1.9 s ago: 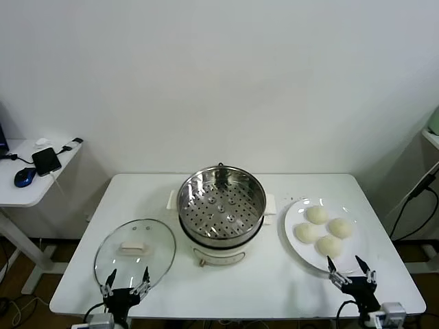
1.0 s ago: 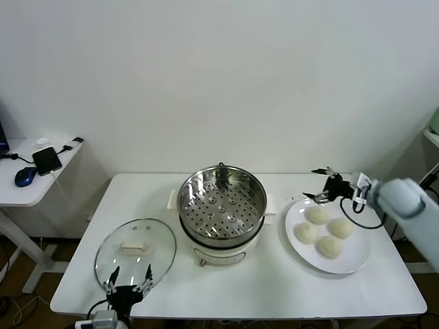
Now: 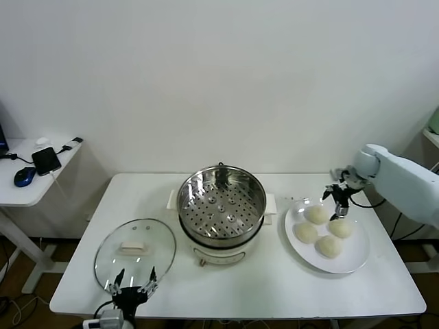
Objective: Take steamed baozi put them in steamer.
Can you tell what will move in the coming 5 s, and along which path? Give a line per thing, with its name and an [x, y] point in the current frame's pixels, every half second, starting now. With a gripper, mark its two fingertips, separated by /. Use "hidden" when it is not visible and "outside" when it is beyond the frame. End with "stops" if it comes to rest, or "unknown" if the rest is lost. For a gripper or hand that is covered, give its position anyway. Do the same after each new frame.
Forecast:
white baozi: [317, 215] [317, 214] [315, 208] [299, 182] [249, 173] [231, 188] [223, 188] stops
robot's left gripper: [123, 270]/[152, 268] [124, 272]/[153, 269] [126, 274]/[155, 271] [132, 275]/[162, 273] [132, 276]/[162, 274] [135, 277]/[165, 276] [138, 278]/[167, 277] [142, 278]/[171, 278] [145, 277]/[174, 276] [139, 272]/[168, 271] [135, 274]/[165, 272]
robot's right gripper: [323, 201]/[329, 222] [320, 203]/[324, 224] [318, 204]/[321, 220] [292, 158]/[300, 175] [236, 173]/[254, 185] [223, 184]/[241, 190] [215, 183]/[235, 189] [222, 171]/[245, 181] [295, 167]/[312, 188] [320, 210]/[328, 234] [310, 220]/[314, 243]

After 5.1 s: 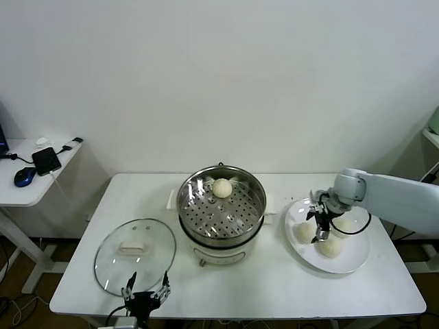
white baozi: [306, 232] [305, 232] [270, 204] [235, 175] [208, 200] [198, 206] stops
robot's left gripper: [135, 273]/[165, 272] [135, 275]/[165, 273] [137, 274]/[167, 273] [133, 269]/[164, 267] [128, 269]/[159, 266] [129, 266]/[160, 264] [129, 267]/[160, 265] [127, 263]/[158, 260] [124, 266]/[155, 262] stops
robot's right gripper: [309, 222]/[312, 244] [306, 225]/[308, 242] [297, 179]/[300, 197] [232, 173]/[234, 193] [210, 195]/[211, 214] [202, 199]/[202, 218] [211, 185]/[213, 209] [295, 176]/[303, 200] [330, 217]/[338, 241] [331, 229]/[337, 253] [330, 234]/[335, 257]

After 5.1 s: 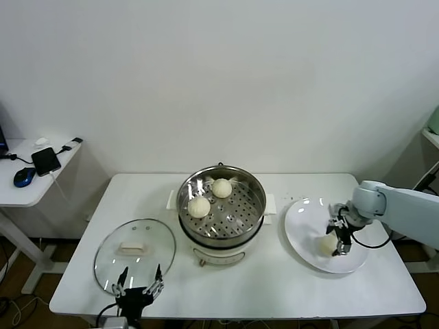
white baozi: [329, 245] [297, 212] [264, 178] [228, 203] [219, 226] stops
white baozi: [340, 228] [340, 228] [340, 228] [340, 228] [340, 228] [340, 228] [340, 228] [340, 228] [340, 228] [328, 211] [317, 194]
robot's left gripper: [127, 268]/[157, 265] [130, 268]/[161, 265] [129, 266]/[161, 264] [125, 268]/[157, 266] [123, 270]/[155, 267] [126, 271]/[158, 268] [129, 269]/[161, 267] [126, 273]/[157, 270] [126, 275]/[157, 272] [127, 276]/[159, 273] [131, 275]/[163, 273]
robot's right gripper: [329, 235]/[334, 256] [324, 218]/[329, 235] [260, 163]/[273, 179] [218, 203]/[239, 210] [208, 226]/[229, 230] [213, 208]/[241, 216] [291, 162]/[310, 182] [336, 191]/[348, 213] [339, 212]/[348, 233] [340, 218]/[347, 238] [338, 212]/[344, 229]

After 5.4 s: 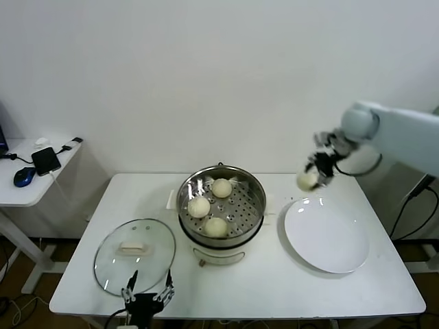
white baozi: [307, 180] [252, 185] [246, 206] [244, 210] stops
robot's left gripper: [136, 273]/[167, 271] [136, 267]/[168, 266] [134, 269]/[166, 267] [135, 268]/[167, 267] [136, 265]/[168, 264] [131, 258]/[164, 257] [125, 249]/[158, 250] [105, 239]/[139, 243] [113, 248]/[130, 260] [116, 244]/[126, 257] [122, 238]/[129, 250]
robot's right gripper: [307, 175]/[313, 192] [254, 175]/[259, 195] [247, 199]/[250, 217] [242, 195]/[246, 219] [237, 161]/[237, 184] [281, 122]/[264, 140] [327, 164]/[305, 173] [340, 224]/[316, 227] [346, 237]/[322, 238] [350, 239]/[325, 239] [349, 242]/[324, 242]

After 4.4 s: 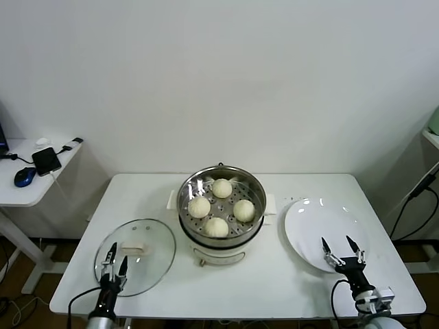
glass lid with white handle: [135, 256] [135, 256] [135, 256] [135, 256] [132, 250] [118, 219] [159, 205] [198, 198] [222, 199] stops
robot's left gripper: [115, 245]/[126, 258] [121, 239]/[129, 252] [125, 236]/[130, 247] [127, 240]/[128, 244] [125, 237]/[126, 238] [107, 206]/[108, 208] [137, 184]/[138, 186] [192, 178]/[193, 180] [214, 179]/[214, 180] stops

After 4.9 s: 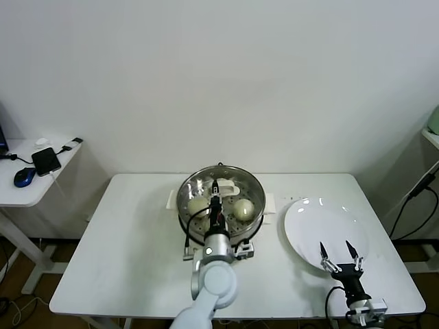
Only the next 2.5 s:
robot's left gripper: [214, 182]/[214, 184] [215, 181]/[216, 188] [215, 175]/[223, 194] [152, 171]/[181, 184] [124, 212]/[152, 216] [120, 237]/[147, 237]

